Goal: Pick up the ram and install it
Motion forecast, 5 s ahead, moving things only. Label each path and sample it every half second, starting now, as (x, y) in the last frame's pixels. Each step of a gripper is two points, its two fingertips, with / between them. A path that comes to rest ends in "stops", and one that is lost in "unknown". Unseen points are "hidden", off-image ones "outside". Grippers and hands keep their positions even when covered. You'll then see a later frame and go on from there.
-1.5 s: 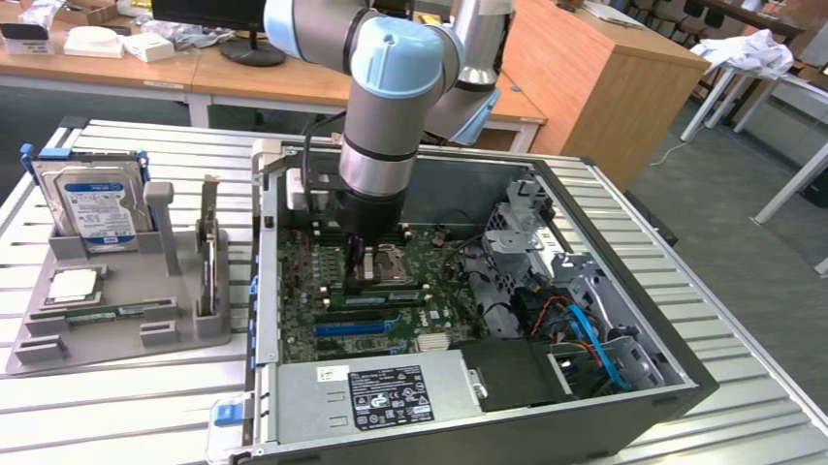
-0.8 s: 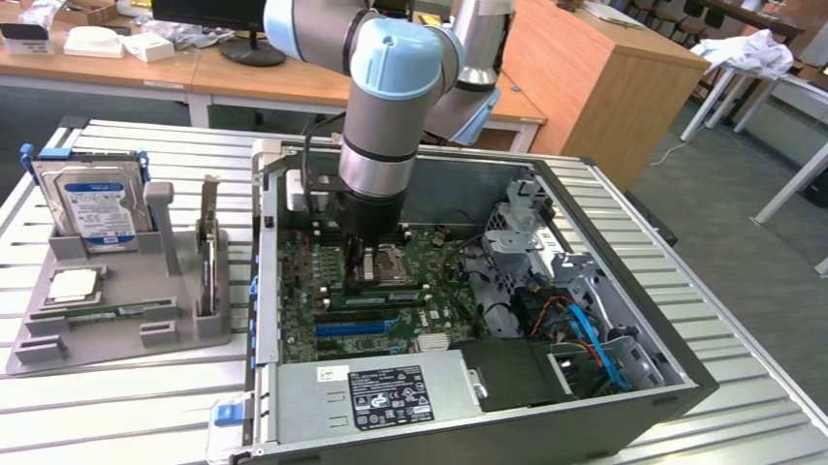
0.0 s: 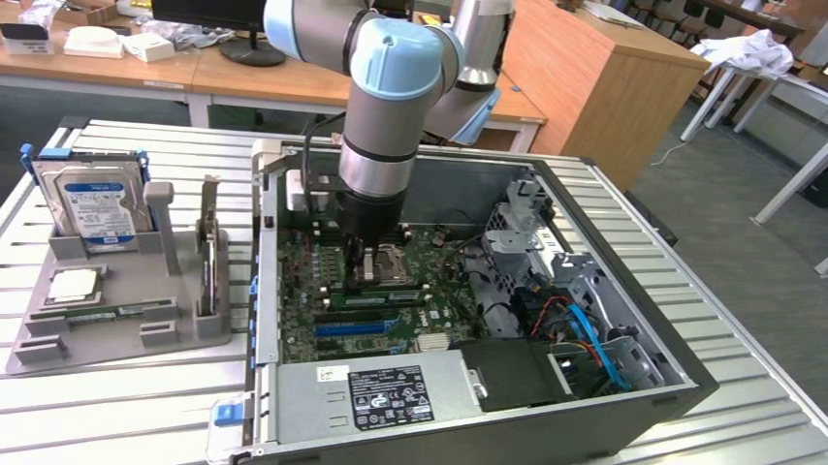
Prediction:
gripper: (351, 293)/(351, 294) (351, 293)/(351, 294) (350, 294)/(350, 294) (350, 294)/(350, 294) (350, 294)/(350, 294) (351, 293)/(351, 293) (352, 288)/(352, 288) (359, 284)/(359, 284) (370, 282)/(370, 282) (380, 280)/(380, 280) (383, 280)/(383, 280)

